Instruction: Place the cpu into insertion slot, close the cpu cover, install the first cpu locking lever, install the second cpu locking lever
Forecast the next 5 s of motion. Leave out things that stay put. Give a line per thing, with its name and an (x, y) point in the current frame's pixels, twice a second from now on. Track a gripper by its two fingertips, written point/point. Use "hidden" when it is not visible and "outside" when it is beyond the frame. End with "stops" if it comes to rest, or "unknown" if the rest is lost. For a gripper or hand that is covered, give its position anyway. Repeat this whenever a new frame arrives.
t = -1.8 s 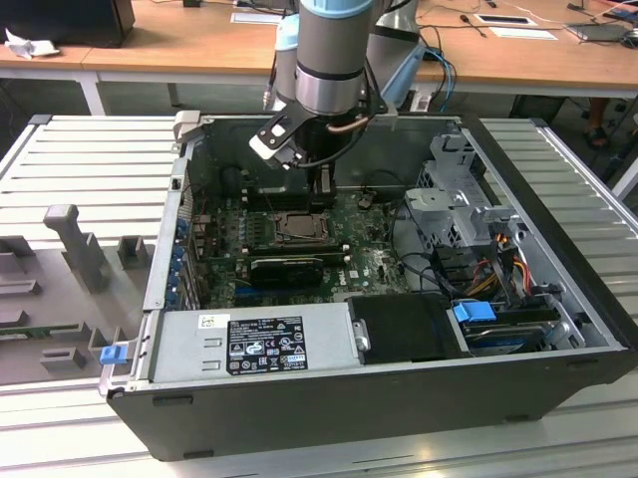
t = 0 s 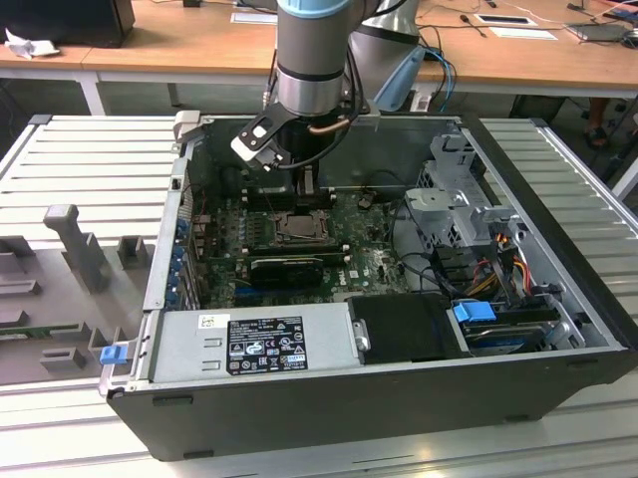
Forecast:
gripper: (301, 214)/(301, 214) (302, 212)/(302, 212) (302, 207)/(302, 207) (303, 192)/(302, 192) stops

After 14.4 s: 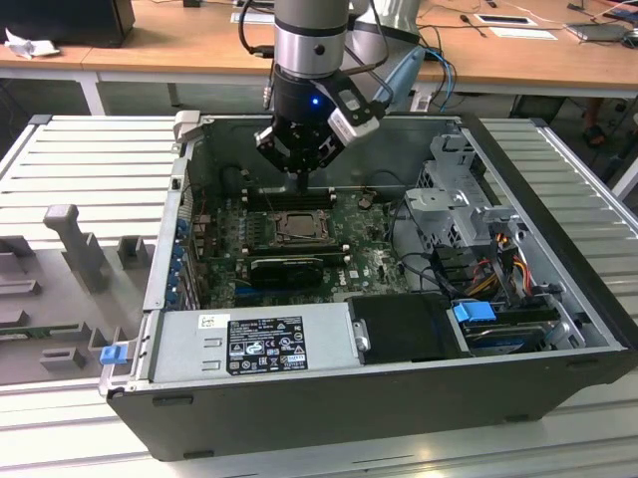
gripper: (301, 192)/(301, 192) (301, 192)/(300, 192) (300, 197)/(300, 197) (294, 198)/(294, 198) (288, 198)/(288, 198) (282, 199)/(282, 199) (277, 199)/(277, 199) (274, 199)/(273, 199) (267, 200)/(267, 200) (256, 200)/(256, 200) (253, 199)/(252, 199)

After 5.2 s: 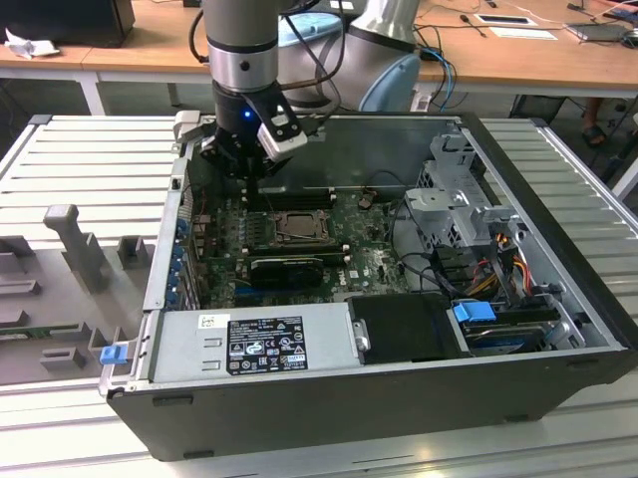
metal CPU locking lever: (265, 196) (265, 196) (268, 197) (275, 198) (281, 200) (288, 202) (295, 203) stops
gripper: (253, 198)/(252, 198) (252, 194)/(251, 194) (251, 192)/(251, 192) (257, 192)/(257, 192) (268, 191)/(268, 191) (281, 192)/(281, 192) (286, 191)/(286, 191) (288, 194)/(288, 194) (291, 197)/(291, 197) stops

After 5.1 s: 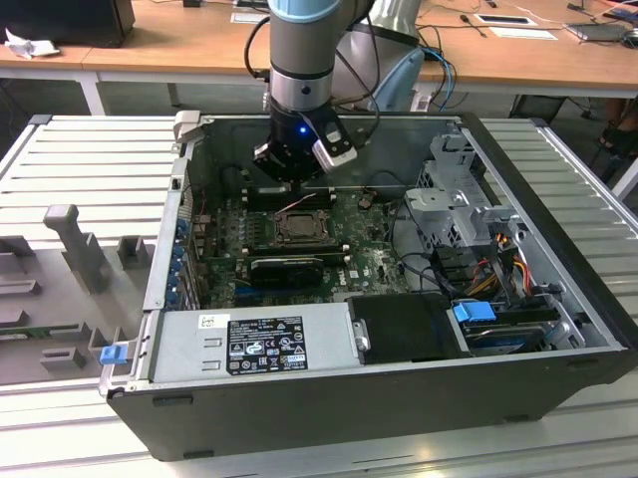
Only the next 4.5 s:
gripper: (295, 198)/(294, 198) (298, 198)/(297, 198) (301, 199)/(301, 199) (302, 201)/(301, 201) (303, 201)/(302, 201) (305, 203)/(304, 203) (306, 205)/(306, 205) stops

